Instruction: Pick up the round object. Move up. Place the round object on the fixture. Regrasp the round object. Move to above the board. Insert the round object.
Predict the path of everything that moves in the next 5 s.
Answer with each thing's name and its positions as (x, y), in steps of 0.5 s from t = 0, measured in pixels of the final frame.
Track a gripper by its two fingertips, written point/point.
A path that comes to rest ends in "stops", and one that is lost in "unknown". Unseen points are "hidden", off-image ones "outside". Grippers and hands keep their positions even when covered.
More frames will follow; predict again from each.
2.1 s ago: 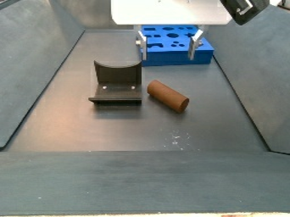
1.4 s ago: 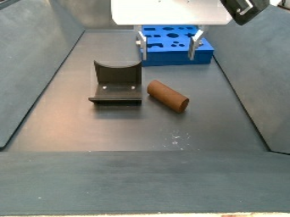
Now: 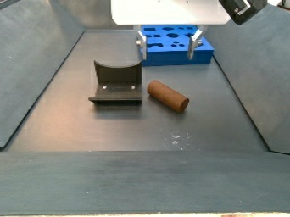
gripper: (147, 57)/(186, 57) (148, 68)/(183, 65) (148, 82)/(179, 75) (150, 90)/(177, 80) (153, 96)/(178, 85) (155, 109)/(179, 97) (155, 109)/(180, 98) (162, 102)/(173, 97) (160, 102)/(171, 97) stops

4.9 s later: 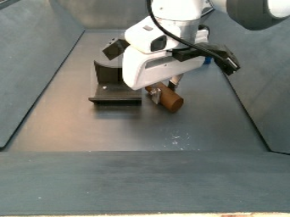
brown cylinder: (164, 95) (165, 87) (165, 79) (166, 68) (168, 48) (169, 29) (156, 33) (150, 35) (141, 31) (127, 24) (116, 22)
gripper: (158, 101)/(169, 96) (157, 100)/(169, 95) (158, 89)/(170, 84) (158, 72)/(171, 68) (160, 51)/(174, 48) (158, 36)/(172, 34) (145, 38)/(158, 38) (142, 39)/(156, 39) (130, 32)/(145, 33) (116, 26)/(133, 27) (106, 28)/(125, 29)

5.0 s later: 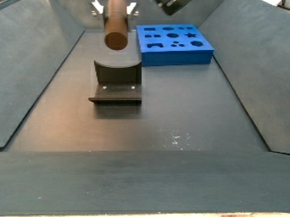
brown cylinder: (116, 22) (115, 24) (116, 28) (117, 58) (117, 75) stops
gripper: (106, 28)/(125, 29) (106, 27)/(125, 27) (108, 36)/(126, 36) (109, 65)/(125, 64) (109, 80)/(124, 80) (99, 79)/(132, 78) (95, 59)/(131, 57) (92, 38)/(130, 35) (94, 8)/(132, 4) stops

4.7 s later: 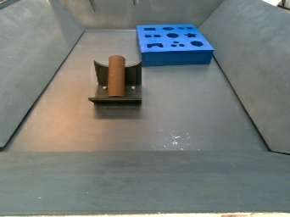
gripper: (96, 8)/(133, 3) (96, 9)/(133, 3) (96, 11)/(133, 4) (95, 11)/(133, 4) (95, 11)/(133, 5) (94, 9)/(134, 5) (94, 7)/(134, 5) (94, 5)/(135, 4) (97, 17)/(136, 15) (102, 46)/(138, 43) (104, 67)/(137, 64)

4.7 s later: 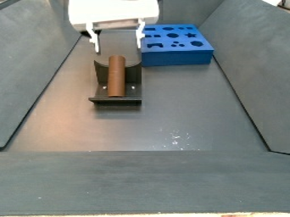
brown cylinder: (116, 76) (114, 73) (112, 69) (107, 62) (101, 40) (105, 17) (134, 5) (149, 1) (155, 0) stops
gripper: (103, 55)/(137, 52) (104, 72)/(136, 70) (110, 75)/(125, 74) (100, 60)/(118, 58) (92, 39)/(113, 36) (101, 16)/(120, 14) (126, 2)/(142, 0) outside outside stops

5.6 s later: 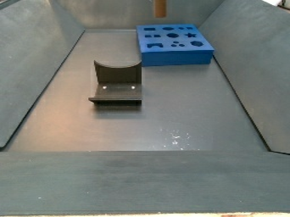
brown cylinder: (160, 0) (162, 5) (167, 12) (170, 15) (173, 19) (174, 19) (174, 20) (171, 24) (171, 29) (175, 34) (175, 35)
gripper: outside outside (161, 10)/(172, 9) (167, 11)/(178, 10) (167, 16)/(178, 15) (168, 15)/(179, 15) (168, 16)/(179, 16) (165, 21)/(176, 20) (165, 25)/(176, 24) (170, 30)/(180, 30) (170, 31)/(180, 31)

